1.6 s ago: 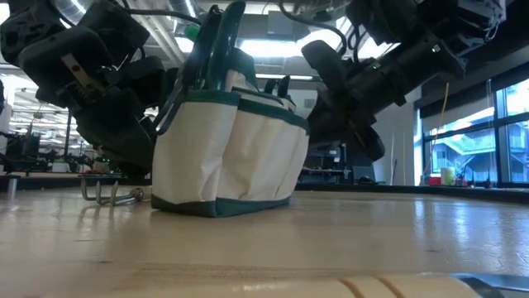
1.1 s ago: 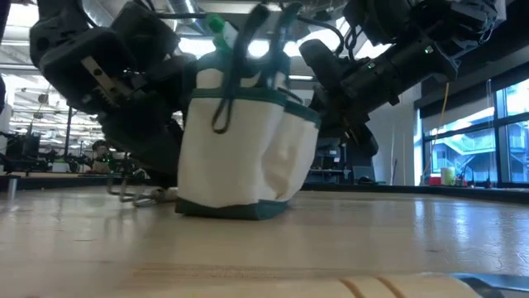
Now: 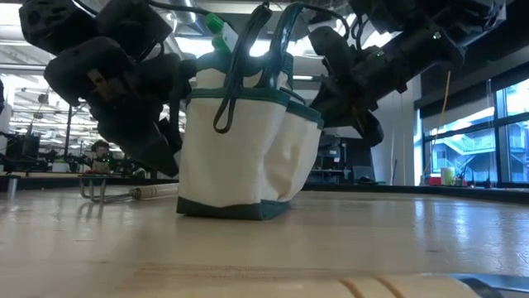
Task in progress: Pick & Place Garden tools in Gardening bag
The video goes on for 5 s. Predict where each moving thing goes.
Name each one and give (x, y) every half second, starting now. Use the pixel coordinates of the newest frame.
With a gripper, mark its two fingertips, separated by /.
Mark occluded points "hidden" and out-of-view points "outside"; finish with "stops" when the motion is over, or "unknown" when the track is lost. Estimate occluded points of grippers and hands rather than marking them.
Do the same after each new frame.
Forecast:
robot's left gripper: (174, 173)/(174, 173) (169, 163)/(169, 163) (158, 132)/(158, 131) (159, 131)/(159, 131) (177, 123)/(177, 123) (182, 101)/(182, 101) (203, 66)/(203, 65) (213, 28)/(213, 27) outside outside outside
robot's right gripper: (295, 129)/(295, 129) (310, 121)/(310, 121) (324, 113)/(324, 113) (340, 105)/(340, 105) (374, 89)/(374, 89) (406, 68)/(406, 68) (426, 53)/(426, 53) outside outside outside outside

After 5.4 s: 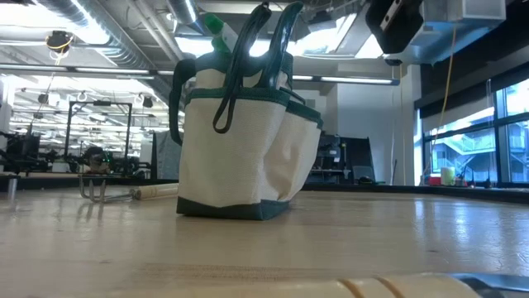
robot's left gripper: outside outside (176, 48)/(175, 48) (116, 125)/(116, 125) (120, 155)/(120, 155) (123, 158)/(123, 157) (118, 163)/(114, 163) (148, 142)/(143, 144) (157, 152)/(151, 156) (172, 144)/(165, 148) (156, 156)/(148, 158)
robot's right gripper: outside (336, 98)/(335, 101) (333, 116)/(332, 118) (308, 145)/(309, 146) (322, 163)/(323, 165) (340, 173)/(340, 175) (341, 169)/(342, 171) (332, 152)/(332, 155) (336, 151)/(335, 153) (345, 149)/(344, 151) (342, 149)/(341, 151)

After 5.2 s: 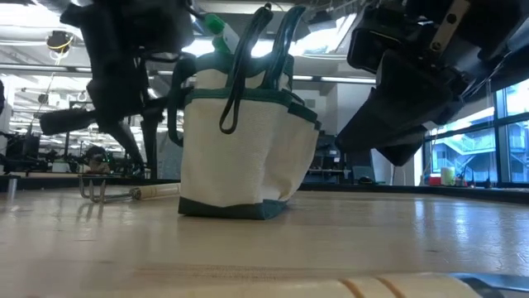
hand rake with wooden handle: (133, 190) (133, 190) (133, 190) (133, 190) (133, 190) (131, 190) (137, 190) (152, 191) (152, 191) (144, 166) (158, 105)
robot's left gripper: (151, 170)/(146, 171) (177, 164)/(176, 164) (172, 166)/(169, 167) (165, 178)/(147, 183) (163, 189)/(141, 193) (163, 193)/(141, 198) (154, 197)/(134, 201) (141, 201)/(131, 203) (133, 204)/(126, 204) (120, 179)/(115, 180) (169, 91)/(167, 89)
robot's right gripper: (338, 147)/(338, 149) (343, 146)/(343, 148) (343, 146)/(342, 148) (342, 146)/(341, 148) (344, 145)/(343, 147) (345, 144)/(345, 147) (345, 144)/(345, 147) (345, 145)/(344, 147) (345, 145)/(344, 147) (347, 145)/(346, 147) (355, 144)/(354, 146)

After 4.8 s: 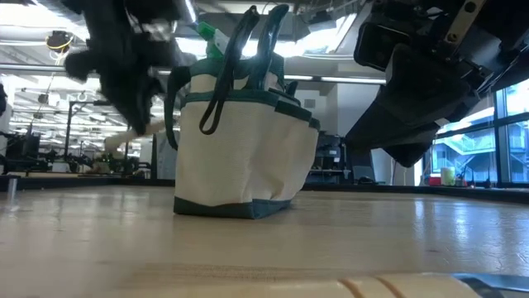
hand rake with wooden handle: (152, 128) (167, 70) (166, 61) (173, 55) (189, 56) (214, 58) (227, 66) (228, 77) (225, 75) (216, 57) (212, 42)
robot's left gripper: (147, 135)/(144, 135) (167, 83)/(165, 79) (167, 66)/(165, 61) (175, 72)/(172, 68) (206, 68)/(203, 64) (222, 69)/(220, 64) (237, 74)/(235, 71) (225, 106)/(223, 103) (223, 94)/(221, 91) (217, 59)/(214, 56) (219, 54)/(216, 51)
robot's right gripper: (350, 144)/(349, 147) (355, 145)/(354, 147) (348, 144)/(347, 146) (330, 135)/(329, 137) (324, 137)/(324, 139) (324, 137)/(324, 139) (325, 138)/(325, 140) (330, 137)/(330, 139) (329, 139)/(329, 142) stops

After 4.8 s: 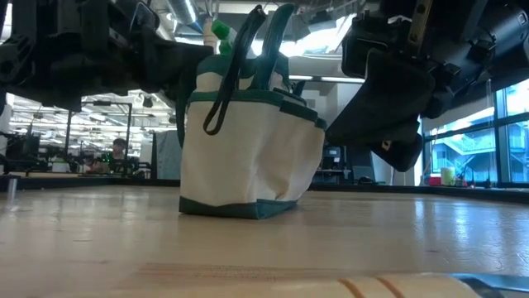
hand rake with wooden handle: (210, 42) (215, 42) (221, 56) (229, 85) hidden hidden hidden hidden hidden hidden hidden
robot's left gripper: (215, 56)/(212, 53) (221, 55)/(218, 51) (226, 67)/(224, 65) (227, 108)/(224, 106) (219, 120)/(216, 118) (221, 112)/(215, 107) (222, 100)/(216, 94) (214, 109)/(209, 104) (204, 98)/(198, 93) (203, 98)/(201, 96) (206, 92)/(205, 89)

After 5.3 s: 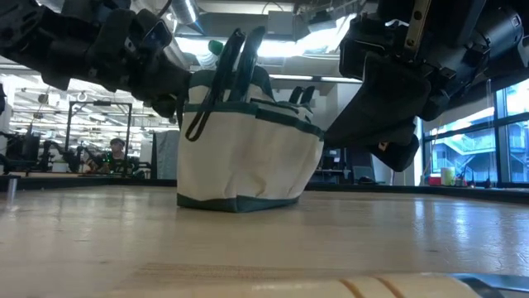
canvas gardening bag with green trim: (246, 143) (246, 143) (246, 143) (246, 143) (246, 143) (246, 143) (246, 143) (246, 143) (246, 143) (249, 143) (258, 142)
robot's left gripper: (210, 90)/(209, 87) (212, 92)/(209, 85) (215, 92)/(213, 85) (219, 78)/(218, 71) (209, 116)/(209, 115) (197, 132)/(197, 132) (194, 129)/(194, 129) (168, 144)/(168, 144) (157, 150)/(157, 150) (180, 162)/(180, 162) (218, 163)/(218, 163)
robot's right gripper: (326, 142)/(326, 144) (327, 142)/(327, 145) (327, 142)/(327, 145) (329, 142)/(329, 144) (334, 178)/(335, 179) (339, 180)/(339, 180) (339, 181)/(339, 181) (335, 180)/(335, 180) (322, 175)/(322, 175) (314, 174)/(314, 174) (310, 174)/(310, 174)

